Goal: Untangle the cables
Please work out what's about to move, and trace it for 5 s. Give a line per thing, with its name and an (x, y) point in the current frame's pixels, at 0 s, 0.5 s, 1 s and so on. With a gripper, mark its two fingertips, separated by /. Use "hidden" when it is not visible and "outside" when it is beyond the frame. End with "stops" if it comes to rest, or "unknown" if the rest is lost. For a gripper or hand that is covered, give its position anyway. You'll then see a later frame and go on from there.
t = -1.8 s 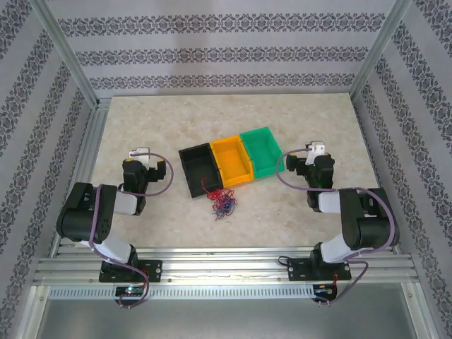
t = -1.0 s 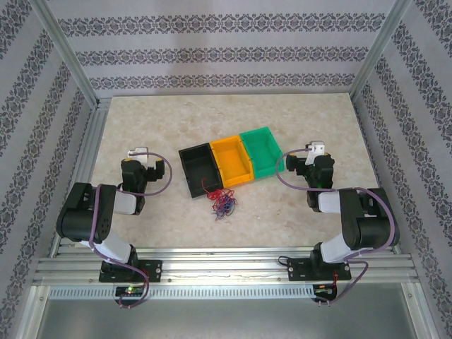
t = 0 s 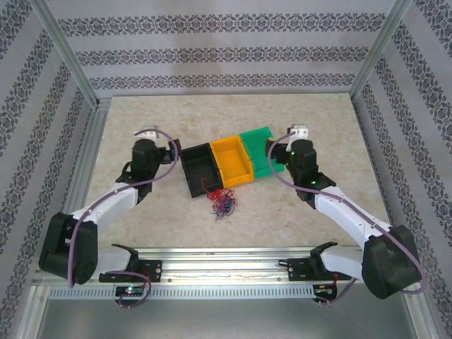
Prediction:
joined black, yellow and green bins: (232, 162) (232, 162) (232, 152) (231, 140) (230, 138) stops
blue and dark cable bundle: (225, 206) (225, 206) (224, 207) (224, 208) (224, 207) (225, 201) (226, 196) (221, 189) (215, 182) (209, 175) (214, 180)
red cable: (222, 197) (222, 197) (221, 197) (220, 198) (220, 197) (224, 192) (229, 187) (248, 185) (272, 183) (295, 182) (281, 163)
red cable: (213, 192) (213, 192) (212, 193) (210, 194) (211, 193) (216, 189) (220, 184) (218, 178) (213, 172) (209, 165) (214, 165)
long red cable: (223, 201) (223, 201) (223, 202) (222, 202) (222, 201) (224, 196) (226, 191) (222, 185) (216, 178) (210, 172) (217, 176)
robot's left gripper: (149, 143)/(173, 140) (174, 172)/(190, 166) (185, 163)/(187, 162) (183, 142)/(191, 139) (165, 157)/(182, 152) (169, 178)/(187, 178) (206, 182)/(222, 192) (222, 188)/(228, 193) (219, 182)/(220, 182) (205, 176)/(206, 177) (220, 189)/(221, 190)
robot's right gripper: (273, 139)/(296, 140) (257, 157)/(275, 159) (246, 161)/(263, 162) (221, 180)/(236, 174) (216, 190)/(227, 183) (215, 189)/(219, 187) (230, 175)/(230, 175) (239, 172)/(239, 172) (282, 172)/(282, 172) (320, 177)/(320, 177) (299, 137)/(299, 137)

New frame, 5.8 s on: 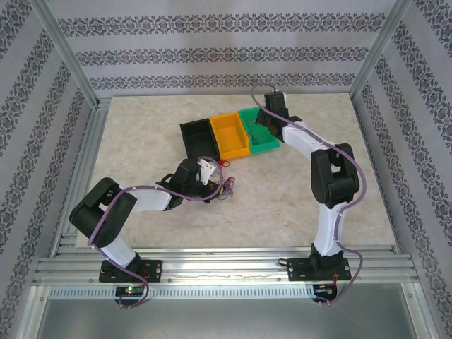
blue and dark cable bundle: (223, 187) (223, 190) (223, 193) (224, 198) (225, 201) (225, 198) (222, 187) (226, 189) (230, 193) (233, 194) (237, 190)
red cable: (223, 165) (223, 166) (224, 170) (225, 173) (227, 174) (236, 174) (266, 170) (272, 143) (263, 134) (257, 133) (257, 133)
long red cable: (227, 184) (227, 186) (227, 190) (229, 194) (230, 197) (229, 194) (226, 181) (231, 184) (235, 187) (239, 189) (244, 187)
robot's left gripper: (220, 188)/(221, 188) (220, 189)/(221, 190) (219, 194)/(220, 195) (221, 196)/(222, 197) (222, 201)/(223, 202) (222, 200)/(223, 200) (218, 187)/(219, 188) (223, 190)/(223, 190) (228, 195)/(229, 196) stops
robot's right gripper: (266, 115)/(267, 115) (261, 134)/(261, 134) (263, 143)/(263, 144) (262, 136)/(271, 141) (232, 171)/(242, 171) (233, 176)/(233, 176) (269, 175)/(269, 175) (277, 153)/(278, 154) (260, 128)/(268, 132) (235, 179)/(243, 179) (232, 180)/(232, 180)

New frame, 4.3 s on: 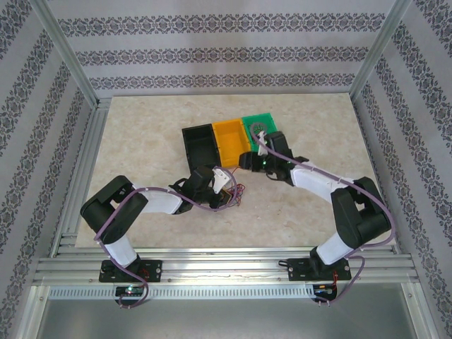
blue and dark cable bundle: (232, 195) (236, 192) (240, 189) (241, 186) (244, 183) (231, 175) (224, 174) (231, 184) stops
long red cable: (237, 189) (242, 188) (246, 186) (248, 183) (249, 178) (255, 176) (258, 180) (258, 193) (253, 198) (251, 194) (263, 187)
robot's left gripper: (228, 195)/(229, 196) (229, 195)/(230, 196) (217, 192)/(228, 203) (225, 189)/(238, 202) (237, 182)/(242, 186) (224, 180)/(224, 181) (212, 174)/(213, 174) (227, 186)/(227, 186) (229, 192)/(229, 193) (226, 189)/(227, 190) (226, 188)/(227, 188)
robot's right gripper: (241, 160)/(250, 161) (229, 181)/(237, 181) (241, 175)/(241, 175) (249, 172)/(249, 172) (249, 170)/(249, 170) (279, 172)/(279, 172) (310, 176)/(311, 176) (313, 177)/(313, 177) (266, 181)/(268, 182) (247, 187)/(259, 187) (249, 193)/(256, 193)

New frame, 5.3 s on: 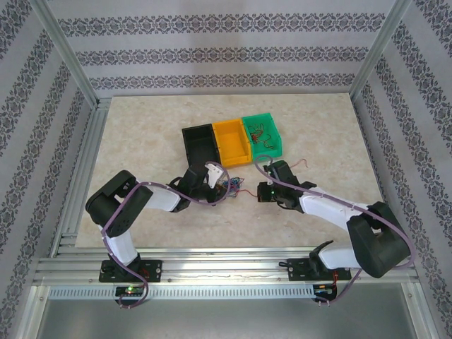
blue and dark cable bundle: (232, 186) (240, 180) (242, 179) (234, 180) (216, 177) (209, 181) (217, 189) stops
long red cable: (272, 184) (272, 181) (272, 185) (278, 184) (304, 184) (328, 179) (305, 167) (266, 168) (252, 170) (240, 172) (238, 176)
robot's left gripper: (224, 189)/(227, 191) (217, 176)/(228, 184) (242, 170)/(251, 184) (242, 179)/(243, 179) (215, 172)/(215, 173) (204, 176)/(204, 176) (216, 172)/(228, 178) (231, 156)/(240, 162) (236, 150)/(237, 150) (239, 156)/(239, 156) (231, 150)/(231, 150)
robot's right gripper: (260, 191)/(261, 191) (264, 187)/(264, 187) (262, 189)/(263, 189) (271, 183)/(272, 183) (298, 183)/(298, 184) (320, 189)/(321, 190) (301, 169)/(301, 169) (263, 163)/(263, 163) (233, 182)/(233, 182) (222, 189)/(222, 189) (232, 194)/(239, 192)

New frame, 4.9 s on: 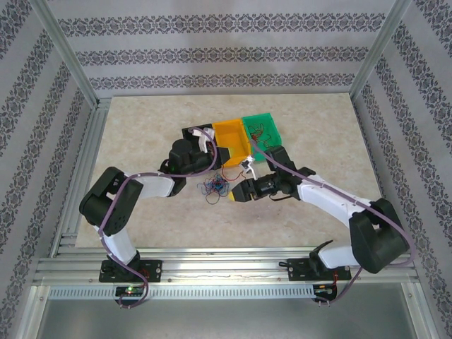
long red cable: (238, 176) (237, 174) (238, 181) (237, 185) (234, 188) (233, 183) (235, 179) (240, 177) (246, 176) (245, 177) (240, 176)
robot's left gripper: (232, 150)/(233, 150) (230, 153)/(231, 154) (234, 164)/(234, 164) (234, 165)/(235, 165) (234, 164)/(235, 164) (243, 150)/(243, 150) (243, 147)/(244, 147) (246, 143)/(246, 143) (241, 143)/(242, 143) (241, 145)/(241, 146) (246, 143)/(247, 143)
robot's right gripper: (229, 197)/(235, 195) (248, 177)/(259, 178) (247, 171)/(258, 177) (238, 172)/(239, 173) (233, 176)/(233, 177) (227, 182)/(228, 182) (226, 175)/(229, 175) (227, 167)/(229, 168) (244, 162)/(244, 162) (240, 168)/(240, 168) (231, 174)/(234, 175)

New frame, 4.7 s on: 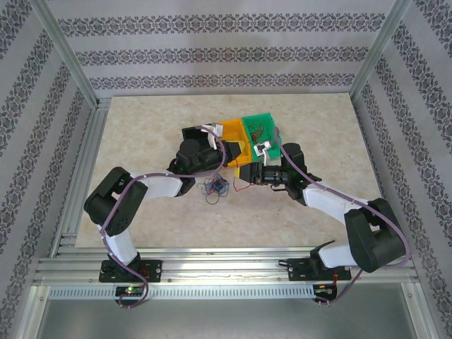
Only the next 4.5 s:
long red cable: (242, 177) (239, 174) (239, 177) (239, 179) (239, 181) (240, 169) (241, 159) (240, 153) (248, 147) (261, 133)
robot's left gripper: (243, 143)/(244, 143) (246, 142)/(246, 142) (230, 132)/(237, 133) (225, 135)/(232, 138) (235, 138)/(240, 140) (255, 141)/(257, 142) (257, 148)/(257, 148) (226, 135)/(238, 136) (173, 133)/(192, 126) (146, 147)/(165, 137)
robot's right gripper: (234, 172)/(237, 174) (228, 172)/(229, 172) (235, 169)/(236, 169) (238, 176)/(238, 176) (225, 181)/(225, 181) (217, 173)/(217, 173) (229, 142)/(229, 142) (234, 141)/(234, 141) (247, 141)/(247, 141) (261, 126)/(262, 126)

